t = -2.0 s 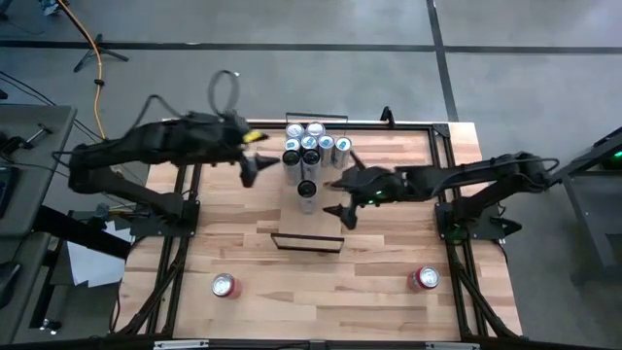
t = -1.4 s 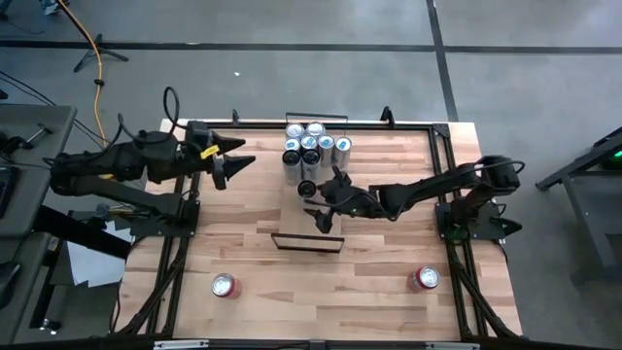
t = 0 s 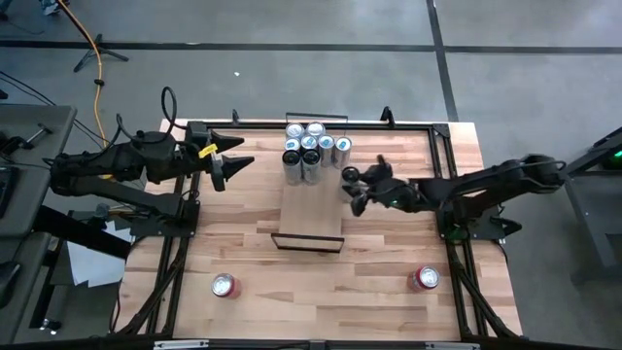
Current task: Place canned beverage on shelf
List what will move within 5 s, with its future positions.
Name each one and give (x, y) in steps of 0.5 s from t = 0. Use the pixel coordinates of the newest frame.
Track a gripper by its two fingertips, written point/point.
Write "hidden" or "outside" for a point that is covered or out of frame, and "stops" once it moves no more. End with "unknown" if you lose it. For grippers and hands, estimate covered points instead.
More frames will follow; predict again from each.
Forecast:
silver can with black top: (349, 184) (335, 169) (328, 168) stops
robot's left gripper: (245, 141)/(253, 156) (244, 137)/(252, 152) (245, 139)/(252, 153) (246, 140)/(253, 154) (246, 140)/(253, 154) (246, 140)/(253, 154) (246, 140)/(253, 155) (246, 139)/(253, 155) (247, 147)/(253, 163) (265, 159)/(267, 174) (264, 159)/(267, 177)
robot's right gripper: (343, 186)/(352, 177) (330, 168)/(341, 161) (324, 168)/(336, 160) (324, 168)/(336, 161) (325, 169)/(337, 161) (325, 165)/(337, 158) (323, 165)/(342, 156) (321, 172)/(338, 159) (329, 169)/(345, 152) (353, 197)/(353, 177) (343, 198)/(341, 178)

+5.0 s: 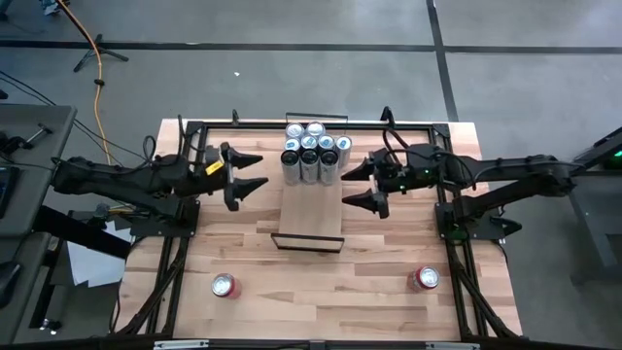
red can: (226, 286) (226, 286) (226, 286) (226, 286) (226, 286) (226, 286) (229, 289) (233, 274) (263, 214) (290, 199) (298, 203)
robot's left gripper: (264, 159)/(267, 177) (257, 173)/(256, 193) (225, 257)/(230, 276) (218, 280)/(230, 297) (213, 275)/(224, 293) (215, 276)/(226, 293) (218, 277)/(228, 295) (219, 276)/(225, 291) (246, 190)/(253, 205) (280, 186)/(283, 202) (292, 194)/(292, 211)

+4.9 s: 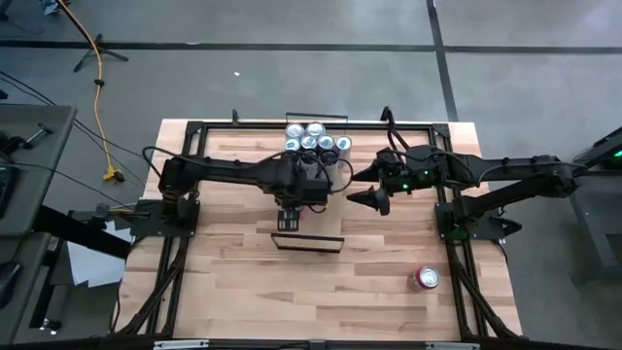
robot's left gripper: (290, 194)/(290, 210) (296, 196)/(297, 212) (298, 190)/(299, 206) (300, 190)/(301, 206) (300, 189)/(301, 205) (300, 187)/(301, 208) (296, 179)/(298, 201) (301, 176)/(303, 202) (283, 213)/(284, 232) (259, 177)/(259, 196) (255, 174)/(254, 194)
robot's right gripper: (348, 196)/(350, 180) (348, 197)/(350, 180) (348, 197)/(351, 180) (348, 197)/(351, 180) (348, 197)/(351, 180) (348, 197)/(351, 180) (348, 197)/(351, 179) (347, 188)/(353, 173) (336, 219)/(350, 210) (319, 216)/(320, 216) (311, 210)/(311, 210)

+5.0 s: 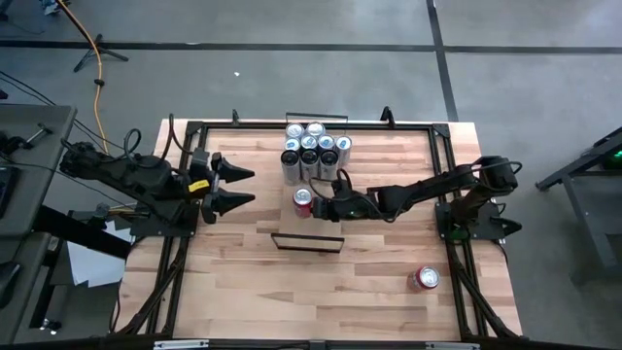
red can: (303, 202) (302, 201) (301, 200) (301, 193) (301, 191) (301, 191) (294, 189) stops
robot's left gripper: (255, 174)/(254, 194) (255, 174)/(254, 194) (255, 174)/(254, 193) (255, 174)/(254, 193) (255, 174)/(254, 193) (255, 174)/(254, 193) (255, 172)/(255, 191) (255, 172)/(255, 191) (255, 172)/(255, 191) (258, 175)/(258, 192) (273, 186)/(273, 193)
robot's right gripper: (311, 210)/(311, 210) (311, 208)/(311, 208) (302, 213)/(302, 213) (300, 203)/(300, 203) (304, 210)/(304, 210) (314, 197)/(314, 197) (305, 195)/(305, 195) (303, 194)/(303, 194) (300, 201)/(300, 201) (336, 193)/(336, 193) (354, 199)/(354, 199)

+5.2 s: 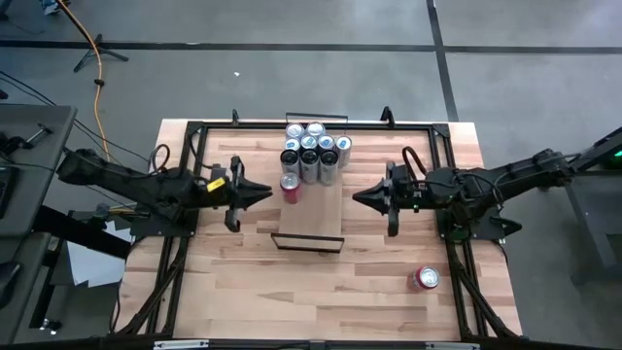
red can: (424, 279) (424, 279) (424, 279) (424, 279) (424, 279) (424, 279) hidden hidden (399, 238) (353, 213) (341, 211)
robot's left gripper: (272, 190)/(272, 191) (274, 186)/(274, 186) (274, 186)/(274, 186) (274, 185)/(274, 185) (275, 186)/(275, 186) (275, 186)/(275, 186) (275, 186)/(275, 186) (274, 184)/(274, 184) (271, 166)/(272, 178) (271, 167)/(271, 183) (272, 170)/(272, 187)
robot's right gripper: (353, 195)/(353, 195) (353, 191)/(353, 191) (350, 194)/(353, 174) (368, 210)/(373, 192) (415, 257)/(436, 249) (413, 276)/(437, 270) (412, 282)/(436, 275) (424, 285)/(441, 276) (400, 233)/(416, 224) (351, 213)/(365, 202) (333, 220)/(346, 208)

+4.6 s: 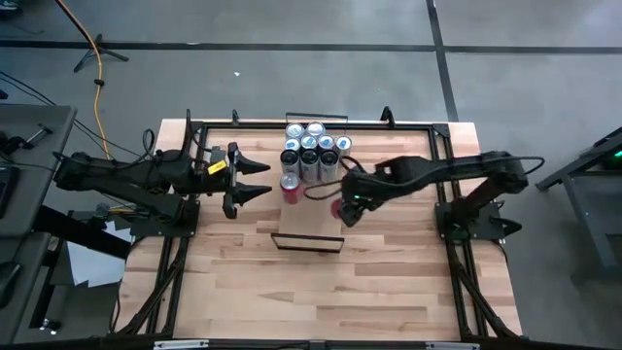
red can: (344, 208) (340, 211) (335, 214) (373, 230) (420, 250) (440, 259) (440, 259) (423, 249) (394, 233) (357, 216) (338, 212)
robot's left gripper: (271, 169)/(271, 185) (272, 170)/(272, 187) (272, 170)/(272, 187) (272, 170)/(272, 187) (272, 173)/(272, 189) (272, 173)/(272, 189) (272, 173)/(272, 189) (272, 172)/(272, 189) (273, 178)/(271, 191) (309, 200)/(305, 218) (329, 197)/(326, 215)
robot's right gripper: (347, 212)/(360, 201) (331, 221)/(344, 210) (326, 222)/(341, 209) (315, 224)/(332, 211) (357, 218)/(373, 198) (412, 251)/(434, 240) (432, 269)/(456, 261) (417, 269)/(439, 266) (390, 256)/(406, 249) (358, 234)/(366, 215) (339, 232)/(343, 210)

